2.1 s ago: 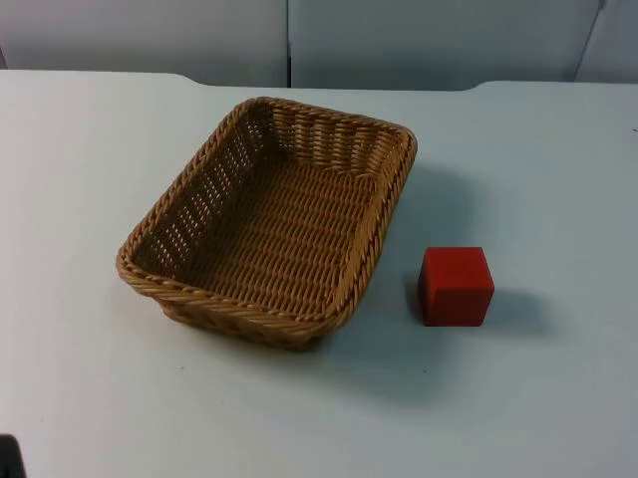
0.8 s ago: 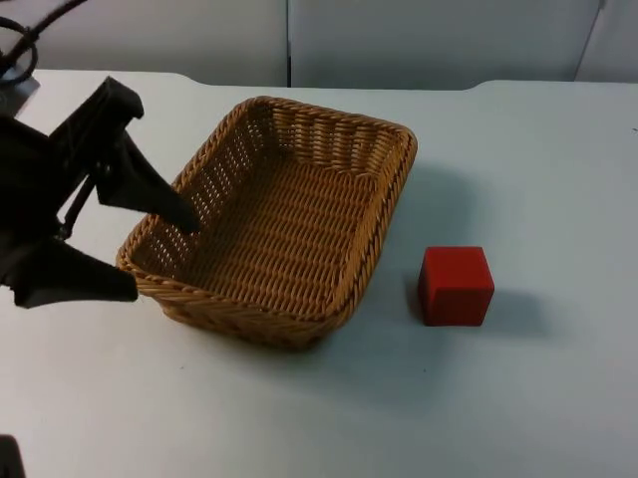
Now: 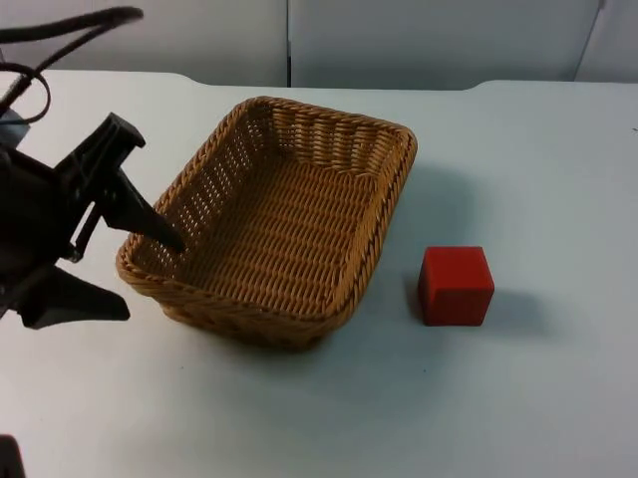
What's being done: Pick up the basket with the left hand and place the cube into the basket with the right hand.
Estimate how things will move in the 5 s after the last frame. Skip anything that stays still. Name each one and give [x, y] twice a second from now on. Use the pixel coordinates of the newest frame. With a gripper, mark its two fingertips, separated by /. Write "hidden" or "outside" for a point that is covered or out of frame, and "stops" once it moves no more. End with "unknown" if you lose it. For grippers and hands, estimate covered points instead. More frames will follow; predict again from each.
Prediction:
brown wicker basket: [271, 224] [271, 224] [300, 226] [309, 203] [307, 172] [314, 148] [319, 133] stops
left gripper: [182, 248]/[128, 312] [187, 266]/[141, 329] [186, 262]/[160, 302] [178, 232]/[163, 257] [176, 204]/[161, 230] [179, 183]/[164, 209] [180, 170]/[165, 197] stops

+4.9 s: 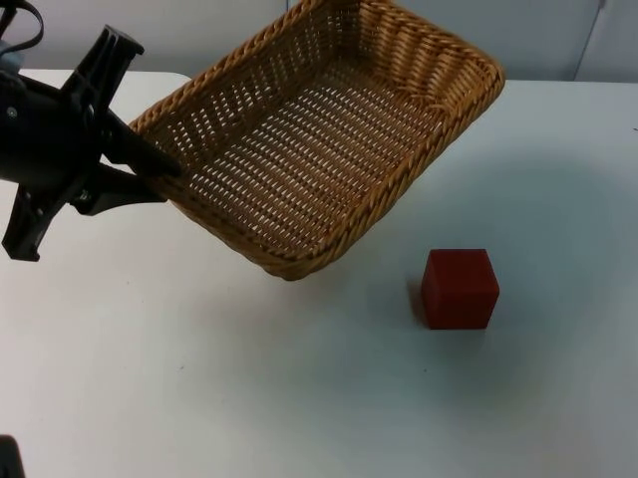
red cube: [460, 289] [460, 289] [460, 289] [460, 289] [469, 285] [603, 191] hidden [381, 98] [368, 137] [365, 146] [365, 147]
right gripper: outside [515, 237]/[636, 225] [441, 260]/[551, 261] [431, 271]/[538, 271] [439, 274]/[516, 276] [583, 180]/[613, 183] outside [352, 98]/[425, 80] [327, 82]/[421, 54] outside outside

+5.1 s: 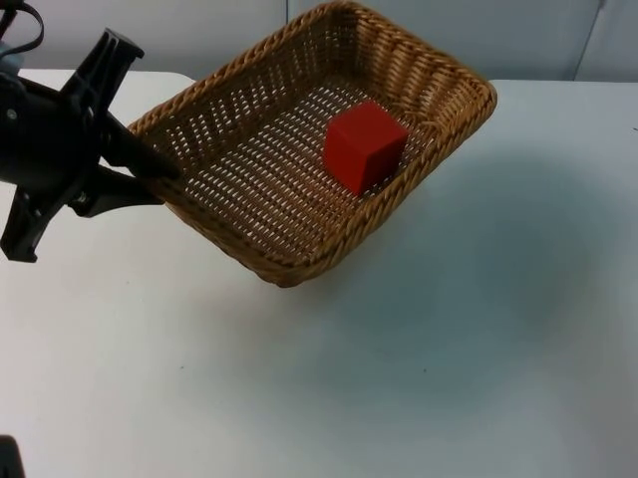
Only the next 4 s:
brown wicker basket: [314, 143] [314, 143] [302, 161] [318, 194] [331, 220] stops
red cube: [365, 147] [365, 147] [353, 180] [372, 206] [386, 226] stops
left gripper: [178, 173]/[163, 200] [178, 173]/[163, 200] [165, 183]/[149, 207] [214, 184]/[175, 239] [253, 184]/[196, 265] outside outside outside outside

